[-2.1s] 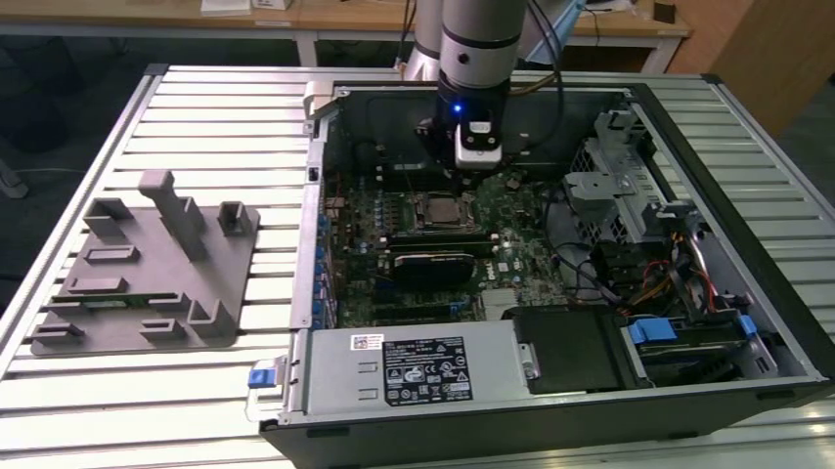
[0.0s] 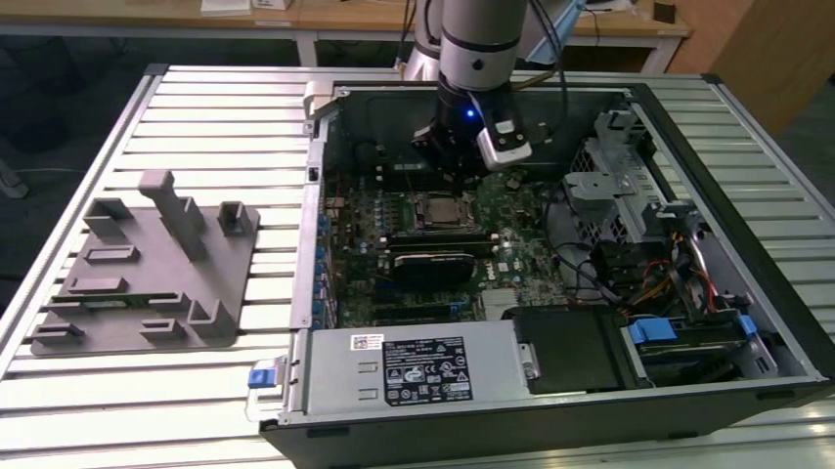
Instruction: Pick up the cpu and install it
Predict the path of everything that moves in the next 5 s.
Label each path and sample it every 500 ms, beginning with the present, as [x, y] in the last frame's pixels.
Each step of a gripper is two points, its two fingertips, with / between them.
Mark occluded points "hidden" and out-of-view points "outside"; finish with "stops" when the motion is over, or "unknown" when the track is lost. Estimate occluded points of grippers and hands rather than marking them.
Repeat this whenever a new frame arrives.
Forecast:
gripper: [455, 192]/[455, 192] [455, 193]/[455, 193] [455, 193]/[454, 193] [451, 194]/[450, 194] [445, 196]/[444, 196] [443, 198]/[442, 198] [438, 199]/[438, 199] [433, 201]/[432, 201] [429, 203]/[428, 203] stops

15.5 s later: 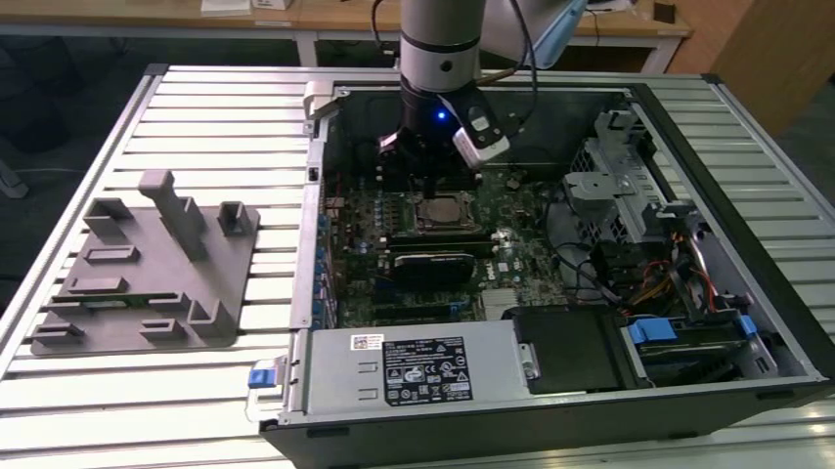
gripper: [427, 195]/[426, 195] [432, 195]/[432, 195] [442, 194]/[442, 194] [447, 195]/[446, 195] [447, 195]/[447, 195] [447, 193]/[447, 193] stops

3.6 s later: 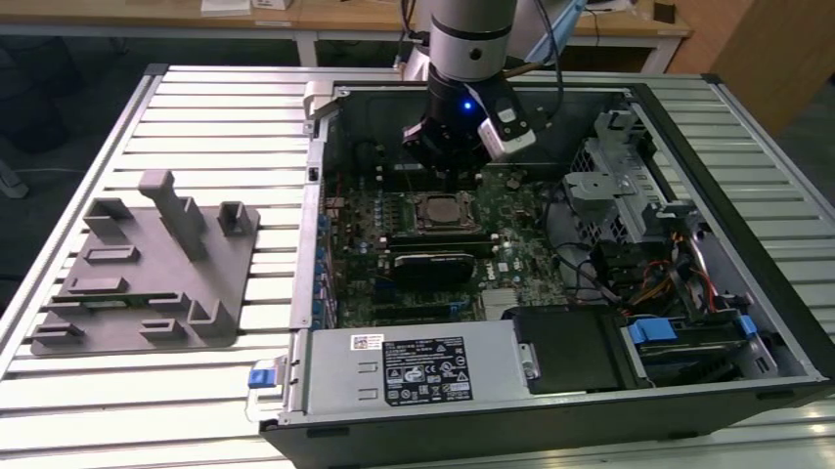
gripper: [448, 189]/[447, 189] [448, 189]/[447, 189] [448, 189]/[447, 189] [440, 189]/[440, 189] [426, 189]/[426, 189] [413, 189]/[413, 189] [408, 189]/[407, 189] [408, 185]/[407, 185] [407, 182]/[407, 182] [400, 182]/[400, 182] [396, 179]/[396, 179]

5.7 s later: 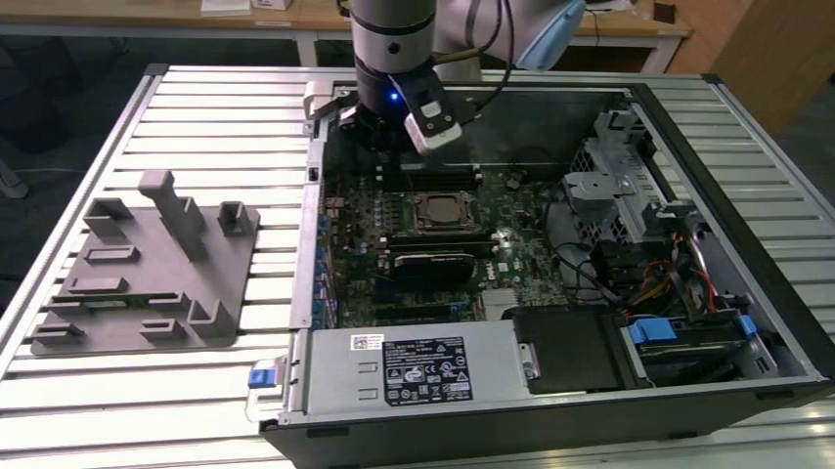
metal CPU socket lever: [399, 176] [425, 181] [436, 184] stops
gripper: [394, 167]/[394, 167] [392, 164]/[391, 164] [391, 163]/[391, 163] [395, 164]/[395, 164] [405, 164]/[405, 164] [415, 165]/[414, 165] [419, 168]/[418, 168] [421, 170]/[421, 170] [424, 172]/[424, 172] [429, 174]/[429, 174] [435, 175]/[435, 175]

